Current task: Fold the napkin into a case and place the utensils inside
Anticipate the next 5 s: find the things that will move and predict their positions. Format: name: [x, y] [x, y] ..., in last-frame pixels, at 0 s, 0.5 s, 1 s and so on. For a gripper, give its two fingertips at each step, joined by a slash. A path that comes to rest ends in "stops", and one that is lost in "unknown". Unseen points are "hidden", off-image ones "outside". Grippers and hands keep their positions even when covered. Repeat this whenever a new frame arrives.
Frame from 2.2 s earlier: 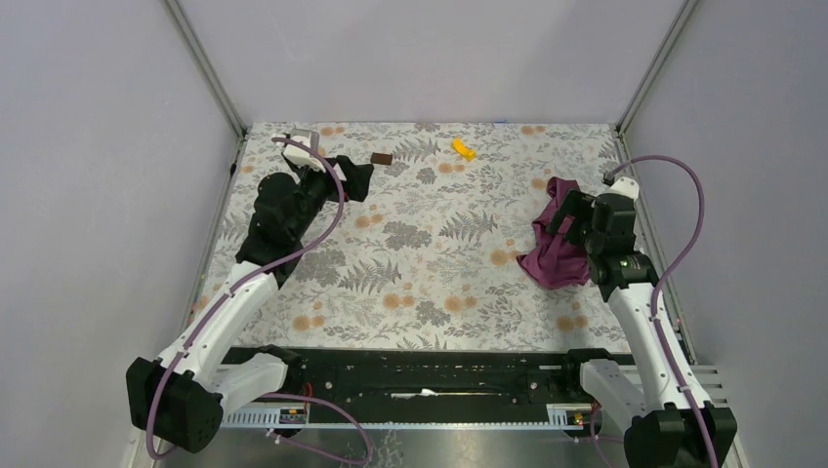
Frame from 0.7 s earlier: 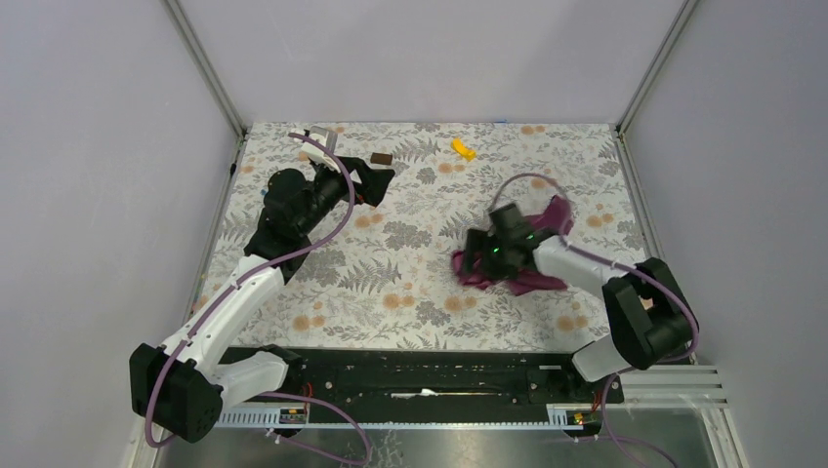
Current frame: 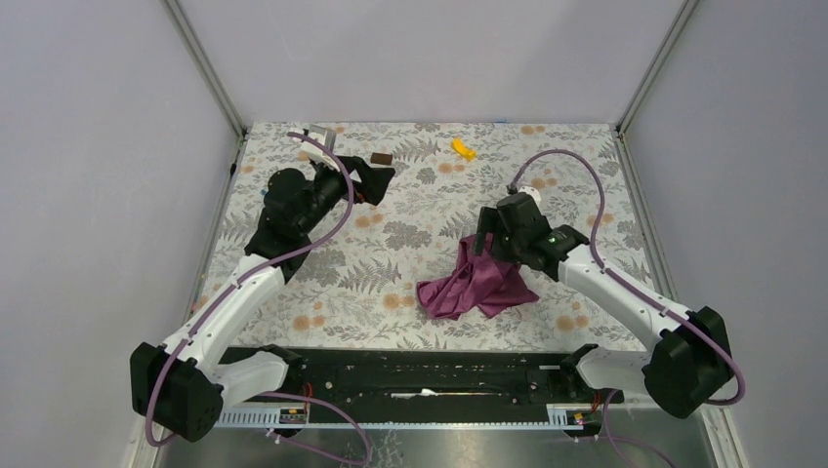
purple cloth napkin: [476, 283] [476, 283] [473, 272] [466, 274] [461, 275] [461, 273] [461, 273] [461, 273] [462, 270] [448, 252] [431, 259]
robot's left gripper: [361, 159]/[393, 168] [380, 168]/[408, 177] [382, 169]/[409, 178] [376, 165]/[405, 175] [387, 193]/[416, 197] [377, 281]/[403, 280] [374, 300]/[395, 299] [374, 293]/[388, 291] [369, 275]/[369, 275] [351, 214]/[351, 214] [328, 194]/[328, 194]
robot's right gripper: [473, 247]/[505, 253] [461, 264]/[465, 265] [448, 202]/[448, 202] [406, 243]/[415, 250] [438, 233]/[468, 233] [456, 226]/[481, 217] [460, 236]/[480, 226] [460, 234]/[471, 229] [472, 228]/[472, 228] [499, 185]/[499, 185] [533, 177]/[533, 177]

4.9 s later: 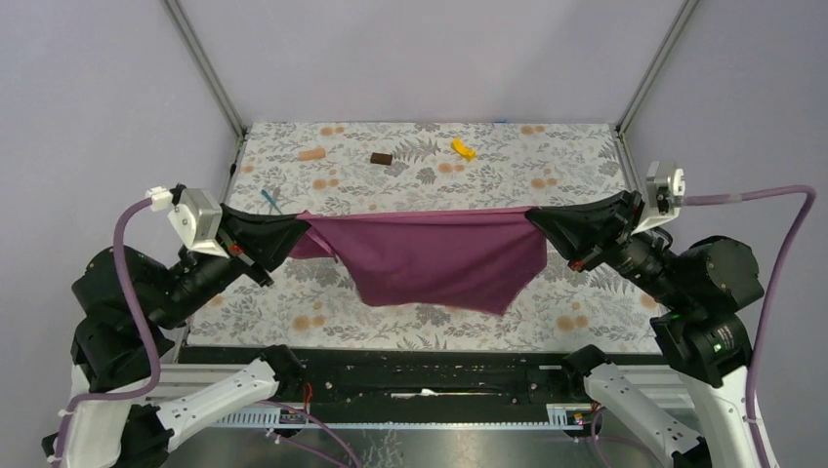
purple cloth napkin: [431, 255] [433, 271] [420, 274] [418, 274] [418, 274] [431, 262] [440, 257] stops
robot's left gripper: [315, 213]/[315, 213] [356, 166]/[356, 166] [339, 184]/[367, 192] [356, 208]/[385, 205] [354, 193]/[380, 184] [354, 188]/[376, 174] [353, 178]/[378, 164] [344, 220]/[370, 209] [332, 273]/[356, 250] [331, 291]/[353, 264] [331, 320]/[359, 293]
robot's right gripper: [528, 203]/[528, 203] [509, 152]/[509, 152] [486, 190]/[513, 189] [481, 194]/[496, 199] [494, 186]/[507, 193] [498, 168]/[511, 175] [498, 169]/[522, 176] [514, 249]/[545, 261] [540, 312]/[564, 328] [536, 319]/[551, 333] [539, 326]/[541, 328]

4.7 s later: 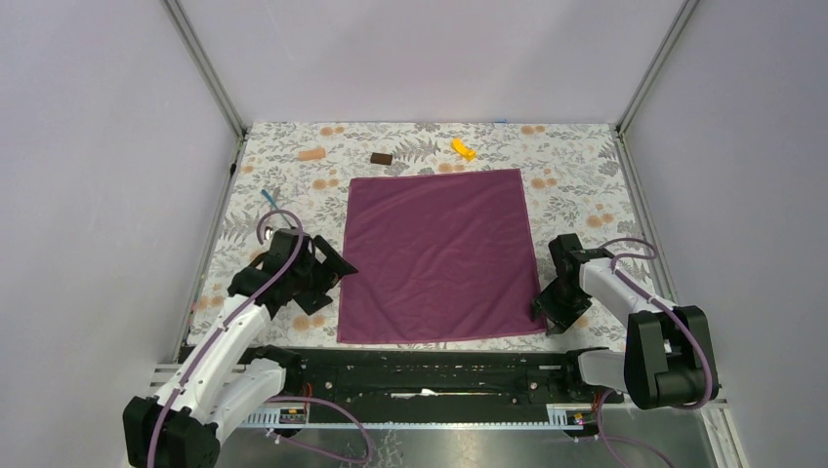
purple cloth napkin: [440, 257] [440, 257] [440, 257] [440, 257] [440, 257] [440, 253] [437, 251] [440, 246] [443, 242] [445, 237] [441, 233]
robot's left gripper: [331, 298]/[355, 271] [333, 344]/[363, 320] [335, 348]/[349, 333] [331, 345]/[344, 328] [340, 338]/[344, 333] [345, 316]/[345, 316] [331, 224]/[331, 224] [306, 167]/[306, 167] [334, 148]/[334, 148] [367, 176]/[367, 176] [350, 122]/[350, 122]
robot's right gripper: [535, 321]/[548, 333] [540, 327]/[540, 327] [540, 327]/[540, 327] [540, 327]/[540, 327] [541, 326]/[541, 326] [538, 305]/[538, 305] [550, 238]/[550, 238] [622, 219]/[622, 219] [551, 168]/[551, 168] [524, 168]/[524, 168] [539, 138]/[539, 138]

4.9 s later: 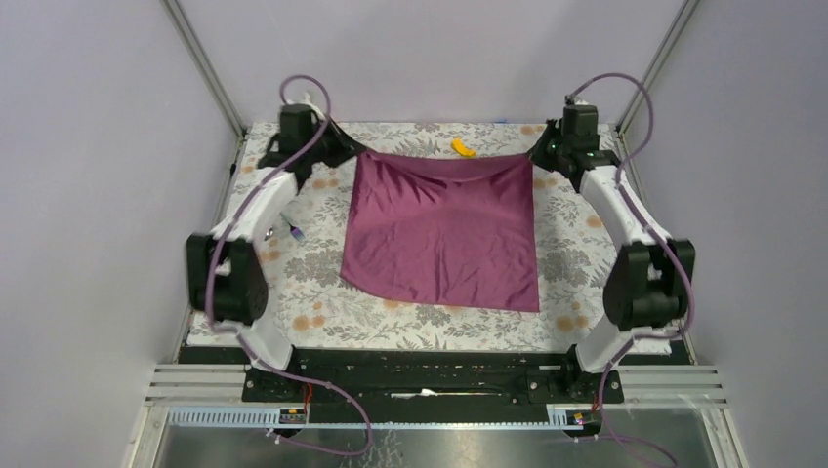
purple cloth napkin: [444, 233] [428, 236] [417, 240] [440, 240] [449, 227] [450, 228] [450, 235] stops
robot's left gripper: [363, 145]/[363, 145] [250, 136]/[250, 136] [238, 136]/[238, 136] [338, 151]/[338, 151] [362, 160]/[362, 160] [363, 217]/[363, 217] [360, 259]/[360, 259] [360, 260]/[360, 260] [362, 265]/[362, 265] stops
robot's right gripper: [529, 154]/[529, 154] [591, 143]/[591, 143] [616, 144]/[616, 144] [553, 149]/[553, 149] [528, 152]/[528, 152] [532, 202]/[532, 202] [535, 252]/[535, 252] [544, 250]/[544, 250] stops

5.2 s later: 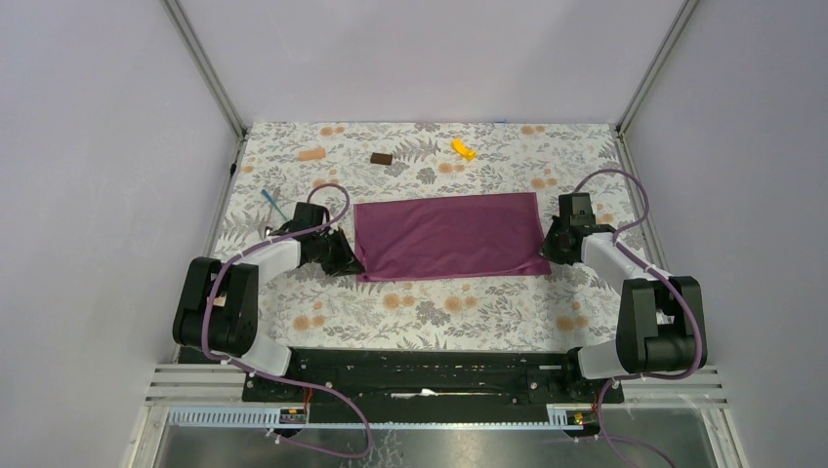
robot's left gripper: [362, 270]/[363, 269] [350, 256]/[371, 245] [367, 269]/[391, 258] [374, 230]/[400, 220] [369, 263]/[396, 253] [367, 270]/[393, 259] [369, 270]/[396, 260] [376, 235]/[401, 229] stops
robot's right gripper: [545, 256]/[545, 256] [520, 233]/[550, 246] [513, 246]/[541, 260] [503, 202]/[529, 217] [500, 205]/[526, 215] [500, 192]/[523, 203] [510, 190]/[536, 200] [529, 216]/[561, 222] [522, 229]/[545, 230] [523, 235]/[546, 236] [530, 237]/[544, 237]

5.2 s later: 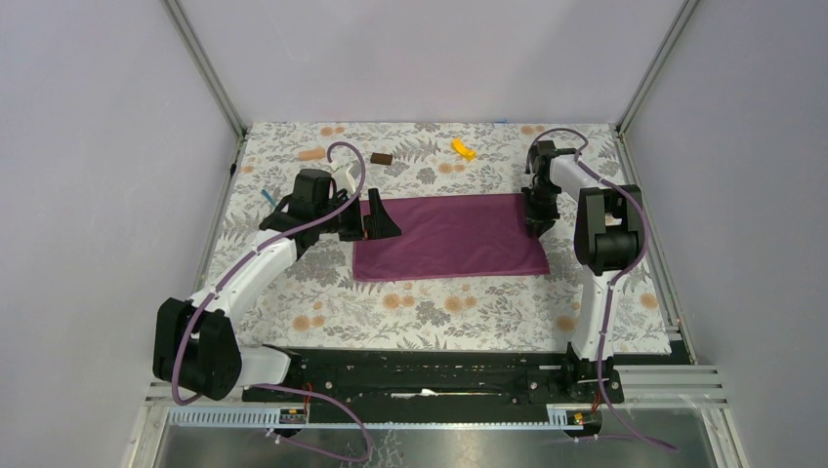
purple cloth napkin: [450, 237] [458, 238] [499, 238] [484, 238] [467, 239] [460, 239] stops
robot's right gripper: [531, 237]/[537, 237] [546, 237]/[546, 237] [587, 235]/[587, 235] [529, 229]/[529, 229] [466, 237]/[466, 237] [442, 232]/[442, 232] [429, 234]/[429, 234] [427, 234]/[427, 234] [426, 234]/[426, 234] [425, 236]/[425, 236] [412, 240]/[428, 235]

